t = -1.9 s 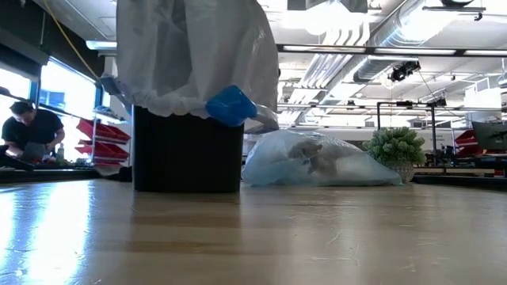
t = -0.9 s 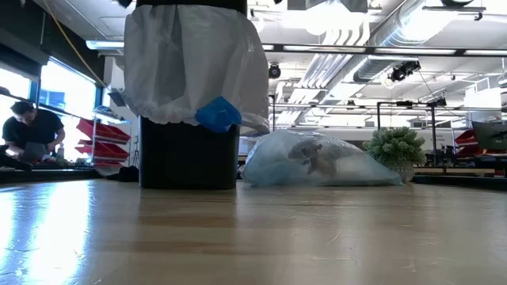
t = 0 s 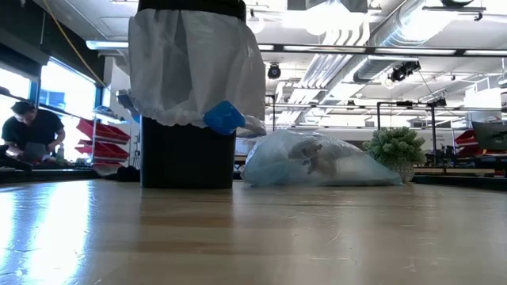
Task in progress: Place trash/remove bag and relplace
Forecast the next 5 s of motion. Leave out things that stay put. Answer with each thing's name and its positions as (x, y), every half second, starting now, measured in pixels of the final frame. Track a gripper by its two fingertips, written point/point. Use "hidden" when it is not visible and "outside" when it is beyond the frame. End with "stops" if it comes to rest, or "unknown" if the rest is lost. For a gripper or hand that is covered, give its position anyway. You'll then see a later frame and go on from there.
white trash bag with blue drawstring: (196, 70) (196, 70) (195, 76) (196, 79) (197, 80) (196, 80) (192, 84) stops
black bin lid: (192, 3) (192, 3) (191, 12) (192, 16) (193, 17) (193, 17) (188, 24) stops
robot's left gripper: outside (116, 44)/(116, 44) (131, 56)/(131, 56) outside outside (175, 20)/(175, 20) (161, 56)/(161, 56) (149, 33)/(149, 33) (167, 40)/(167, 40) (130, 34)/(130, 34) (134, 60)/(134, 60)
robot's right gripper: outside (267, 33)/(267, 33) (225, 70)/(225, 70) (240, 43)/(240, 43) outside outside outside (418, 2)/(418, 2) outside outside (432, 9)/(432, 9)

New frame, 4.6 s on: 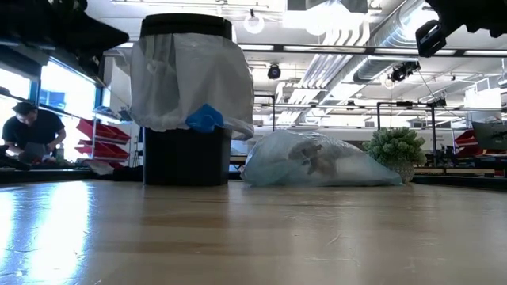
robot's left gripper: (130, 37)/(130, 37) (134, 62)/(134, 62) (133, 68)/(133, 68) (131, 84)/(131, 84) (131, 83)/(131, 83) (121, 48)/(121, 48) (119, 49)/(119, 49) (119, 50)/(119, 50) (119, 53)/(119, 53) (119, 53)/(119, 53) (122, 56)/(122, 56)
robot's right gripper: outside (432, 13)/(432, 13) (421, 34)/(421, 34) (415, 60)/(415, 60) (416, 58)/(416, 58) (422, 53)/(422, 53) stops

